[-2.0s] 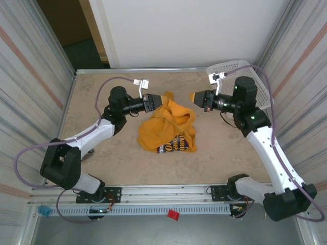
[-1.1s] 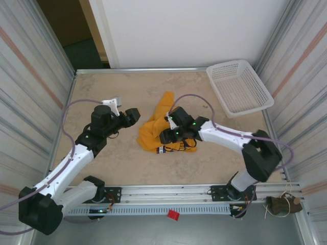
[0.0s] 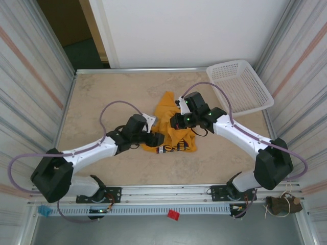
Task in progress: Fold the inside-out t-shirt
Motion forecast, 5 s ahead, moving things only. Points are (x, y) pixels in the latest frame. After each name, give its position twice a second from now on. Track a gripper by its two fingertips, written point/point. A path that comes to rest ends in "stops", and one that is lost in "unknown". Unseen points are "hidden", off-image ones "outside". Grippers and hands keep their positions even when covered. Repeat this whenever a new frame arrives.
orange t-shirt: (167, 128) (167, 128) (166, 127) (158, 113) (155, 107) (157, 114) (160, 121) (162, 125) (161, 126) (160, 128) (158, 132)
robot's left gripper: (155, 134)/(164, 138) (166, 129)/(166, 129) (158, 109)/(158, 109) (155, 85)/(155, 85) (146, 47)/(146, 47) (122, 64)/(122, 64) (118, 92)/(124, 86) (141, 125)/(151, 124) (135, 113)/(145, 110) (155, 116)/(167, 109) (157, 128)/(157, 128)
robot's right gripper: (170, 123)/(170, 123) (172, 121)/(172, 121) (176, 113)/(184, 115) (178, 133)/(189, 132) (175, 116)/(175, 116) (193, 102)/(193, 102) (172, 104)/(172, 104) (155, 101)/(159, 101) (182, 98)/(192, 100) (178, 122)/(184, 124) (174, 124)/(180, 125)

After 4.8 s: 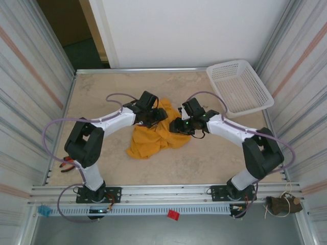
orange t-shirt: (158, 131) (158, 132) (155, 133) (153, 132) (151, 132) (150, 131) (149, 131) (150, 130) (161, 125) (172, 121) (176, 122)
robot's left gripper: (157, 123)/(166, 118) (154, 126)/(154, 126) (153, 121)/(154, 121) (146, 122)/(146, 121) (148, 118)/(148, 118) (146, 112)/(146, 112) (142, 115)/(142, 115) (141, 110)/(141, 110) (139, 113)/(139, 113) (129, 120)/(137, 120) (142, 110)/(152, 115)
robot's right gripper: (171, 129)/(176, 131) (177, 119)/(187, 120) (172, 130)/(172, 130) (180, 97)/(181, 97) (164, 128)/(174, 127) (163, 118)/(163, 118) (169, 103)/(173, 102) (165, 126)/(175, 127) (167, 112)/(167, 112) (175, 95)/(175, 95) (175, 103)/(175, 103)

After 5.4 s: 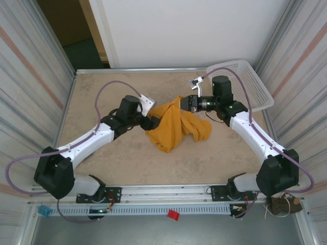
orange t-shirt: (176, 124) (178, 125) (172, 124) (169, 122) (171, 116) (176, 120) (177, 121) (177, 122) (174, 120) stops
robot's left gripper: (150, 112)/(159, 120) (167, 118)/(167, 118) (161, 106)/(161, 106) (161, 104)/(161, 104) (154, 100)/(154, 100) (148, 103)/(156, 104) (163, 102)/(170, 107) (172, 104)/(173, 104) (165, 90)/(165, 90) (165, 92)/(165, 92) (167, 92)/(167, 92)
robot's right gripper: (175, 104)/(175, 104) (180, 105)/(180, 105) (185, 109)/(195, 111) (169, 112)/(180, 113) (177, 101)/(177, 101) (177, 96)/(177, 96) (177, 97)/(177, 97) (179, 99)/(179, 99) (184, 104)/(189, 106) (170, 102)/(177, 100) (174, 99)/(174, 99)

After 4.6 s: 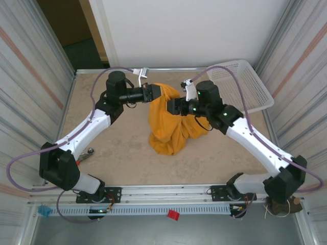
orange t-shirt: (173, 120) (173, 121) (174, 121) (175, 121) (177, 121) (178, 121) (179, 120) (178, 120) (177, 121) (176, 118) (180, 119)
robot's left gripper: (166, 92)/(166, 92) (167, 92)/(167, 92) (167, 93)/(167, 93) (166, 92)/(166, 92) (154, 93)/(160, 93) (167, 103)/(172, 107) (171, 99)/(171, 99) (168, 92)/(168, 92) (169, 92)/(169, 92) (153, 92)/(155, 92) (158, 92)/(162, 96)
robot's right gripper: (166, 104)/(173, 102) (177, 97)/(180, 97) (170, 101)/(175, 99) (179, 95)/(179, 95) (185, 89)/(185, 89) (184, 87)/(184, 87) (193, 88)/(193, 88) (195, 93)/(202, 95) (182, 99)/(188, 100) (199, 82)/(199, 82) (192, 81)/(192, 81)

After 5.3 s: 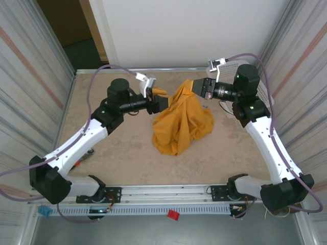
robot's left gripper: (166, 93)/(172, 99) (172, 96)/(176, 100) (166, 90)/(166, 90) (167, 88)/(167, 88) (166, 86)/(166, 86) (158, 85)/(158, 85) (158, 91)/(166, 96) (165, 96)/(174, 104) (164, 92)/(164, 92) (155, 79)/(155, 79) (159, 79)/(159, 79)
robot's right gripper: (186, 84)/(186, 84) (180, 88)/(180, 88) (185, 91)/(188, 93) (187, 97)/(193, 97) (176, 103)/(176, 103) (186, 93)/(186, 93) (182, 93)/(182, 93) (180, 95)/(180, 95) (182, 97)/(182, 97) (186, 97)/(190, 98) (158, 95)/(168, 94)

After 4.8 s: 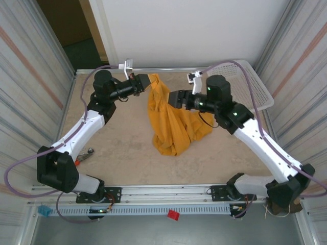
orange t-shirt: (176, 119) (178, 119) (180, 119) (180, 120) (179, 120) (179, 120) (179, 120) (179, 119) (179, 117) (183, 107) (185, 99)
robot's left gripper: (155, 79)/(155, 79) (156, 78)/(156, 78) (142, 79)/(144, 75) (157, 96)/(162, 96) (162, 95)/(167, 95) (161, 82)/(161, 82) (159, 82)/(159, 82) (159, 82)/(159, 82) (159, 82)/(159, 82) (159, 81)/(159, 81) (140, 94)/(147, 91)
robot's right gripper: (167, 96)/(176, 95) (169, 94)/(169, 94) (172, 99)/(172, 99) (170, 101)/(170, 101) (170, 101)/(170, 101) (181, 98)/(181, 98) (184, 95)/(190, 95) (174, 97)/(182, 95) (176, 95)/(185, 94) (176, 92)/(176, 92) (191, 48)/(191, 48)

